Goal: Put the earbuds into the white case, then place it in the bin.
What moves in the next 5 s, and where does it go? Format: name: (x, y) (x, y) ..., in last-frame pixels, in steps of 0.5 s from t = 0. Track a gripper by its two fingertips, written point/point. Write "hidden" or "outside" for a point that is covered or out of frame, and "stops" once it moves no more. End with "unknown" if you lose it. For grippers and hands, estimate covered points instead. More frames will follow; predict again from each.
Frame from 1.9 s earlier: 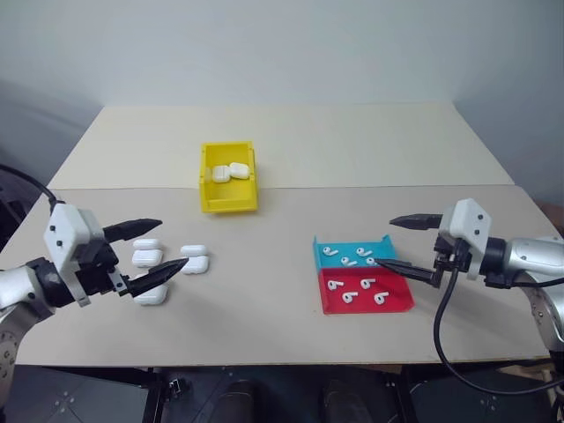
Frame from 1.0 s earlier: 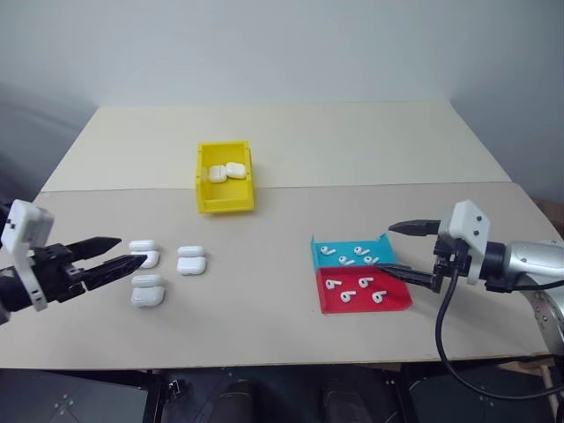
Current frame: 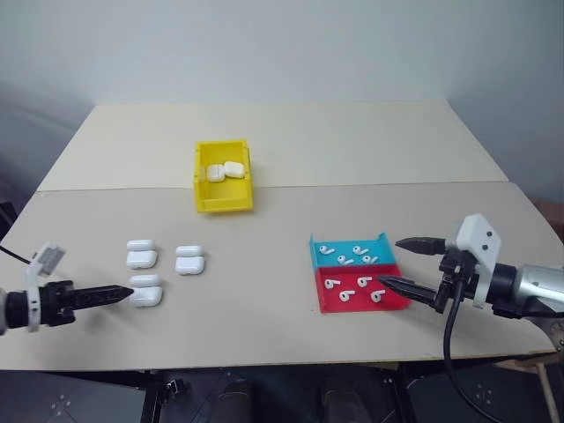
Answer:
white earbud case: (148, 290) (148, 290) (148, 290) (148, 290) (148, 290) (152, 287) (154, 285) (154, 285) (153, 286) (180, 272) (215, 254)
left gripper: (122, 287)/(134, 291) (123, 270)/(136, 277) (127, 277)/(146, 286) (132, 285)/(156, 295) (134, 290)/(163, 301) (137, 291)/(169, 302) (140, 286)/(174, 293) (140, 286)/(174, 292) (139, 288)/(169, 293) (172, 269)/(195, 285) (212, 245)/(229, 274)
right gripper: (395, 244)/(375, 278) (391, 243)/(371, 277) (398, 240)/(379, 274) (404, 236)/(387, 272) (410, 235)/(394, 271) (420, 231)/(405, 267) (420, 229)/(405, 266) (420, 230)/(405, 266) (420, 229)/(404, 265) (408, 226)/(392, 261) (393, 222)/(378, 257)

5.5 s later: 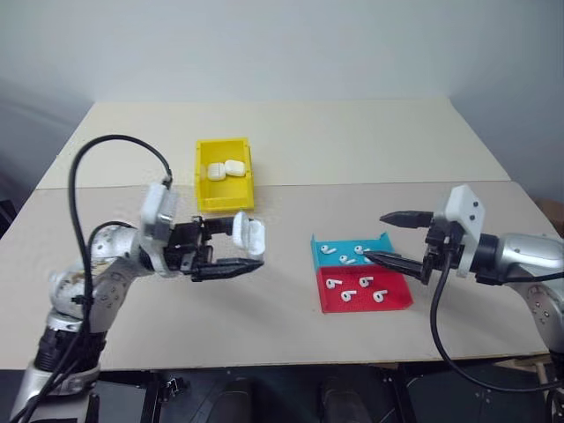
white earbud case: (249, 235) (267, 259) (278, 275) (286, 282) (288, 285) (289, 287) (285, 288) (284, 279) (291, 229) (297, 214) (306, 211)
white earbud: (380, 297) (380, 297) (380, 297) (380, 297) (380, 297) (380, 297) (380, 297) (377, 280) (360, 196) (324, 178) (313, 187)
left gripper: (253, 221)/(264, 263) (274, 241)/(281, 288) (289, 255)/(291, 307) (299, 263)/(299, 315) (301, 266)/(300, 318) (303, 268)/(302, 320) (299, 268)/(298, 321) (296, 260)/(297, 311) (299, 214)/(305, 260) (303, 200)/(310, 244) (312, 199)/(321, 242)
right gripper: (379, 219)/(363, 253) (378, 240)/(373, 270) (376, 260)/(380, 286) (375, 272)/(380, 294) (377, 279)/(383, 300) (378, 286)/(385, 304) (379, 290)/(384, 302) (377, 276)/(378, 284) (356, 194)/(353, 202) (318, 176)/(314, 186) (308, 184)/(304, 195)

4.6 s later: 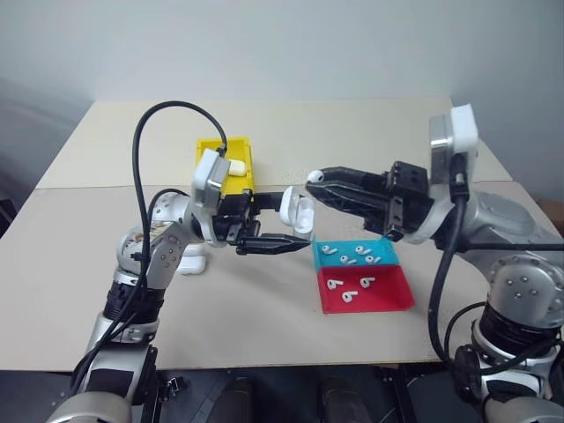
white earbud case: (298, 212) (308, 211) (316, 219) (316, 221) (322, 217) (308, 213) (303, 219) (297, 218) stops
white earbud: (316, 178) (312, 189) (323, 203) (325, 205) (329, 208) (316, 204) (309, 210) (303, 209) stops
left gripper: (304, 199)/(311, 242) (315, 199)/(323, 241) (323, 208)/(331, 250) (322, 211)/(330, 256) (328, 204)/(336, 249) (315, 199)/(322, 245) (309, 204)/(318, 251) (303, 203)/(313, 250) stops
right gripper: (310, 176)/(306, 186) (308, 186)/(304, 197) (319, 197)/(315, 211) (327, 182)/(316, 214) (331, 179)/(318, 225) (368, 177)/(360, 218) (353, 215)/(357, 241) (350, 229)/(356, 245) (351, 231)/(357, 245) (350, 231)/(356, 244) (348, 239)/(353, 252)

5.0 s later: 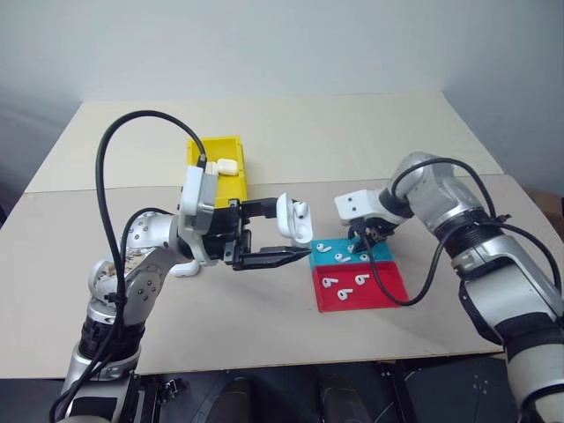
white earbud case: (295, 219) (295, 218) (291, 214) (292, 204) (293, 193) (293, 185) (295, 183) (296, 182) (302, 188) (311, 205) (309, 208)
white earbud: (300, 210) (300, 208) (296, 204) (297, 193) (298, 182) (299, 174) (300, 173) (302, 172) (308, 180) (317, 198) hidden
white earbud: (355, 250) (353, 250) (345, 227) (328, 214) (311, 200) (297, 189) (300, 188) (302, 187) (308, 195) (316, 214) hidden
left gripper: (301, 204)/(311, 251) (301, 203)/(311, 249) (297, 200)/(308, 244) (297, 191)/(308, 233) (298, 182)/(308, 221) (298, 174)/(308, 212) (299, 173)/(310, 211) (301, 172)/(312, 210) (306, 178)/(317, 217) (316, 194)/(323, 234) (310, 191)/(317, 230)
right gripper: (348, 239)/(353, 252) (348, 246)/(351, 256) (341, 225)/(342, 232) (325, 205)/(324, 213) (308, 185)/(306, 194) (295, 169)/(292, 179) (310, 171)/(306, 188) (326, 173)/(319, 198) (338, 156)/(336, 168) (274, 157)/(274, 161) (302, 192)/(304, 197)

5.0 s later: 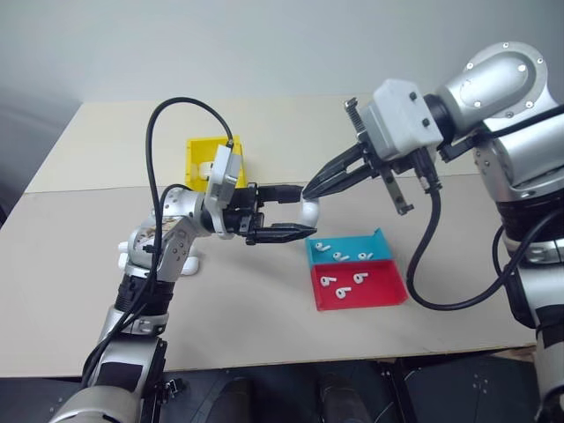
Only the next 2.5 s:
white earbud case: (309, 208) (283, 172) (234, 122) (232, 154) (225, 190) (224, 190)
left gripper: (310, 191)/(317, 230) (281, 161)/(296, 193) (218, 119)/(252, 132) (213, 143)/(247, 147) (200, 148)/(239, 160) (201, 162)/(232, 193)
right gripper: (302, 192)/(304, 197) (321, 171)/(321, 175) (327, 182)/(327, 185) (323, 175)/(323, 179) (335, 182)/(335, 185) (350, 192)/(350, 196)

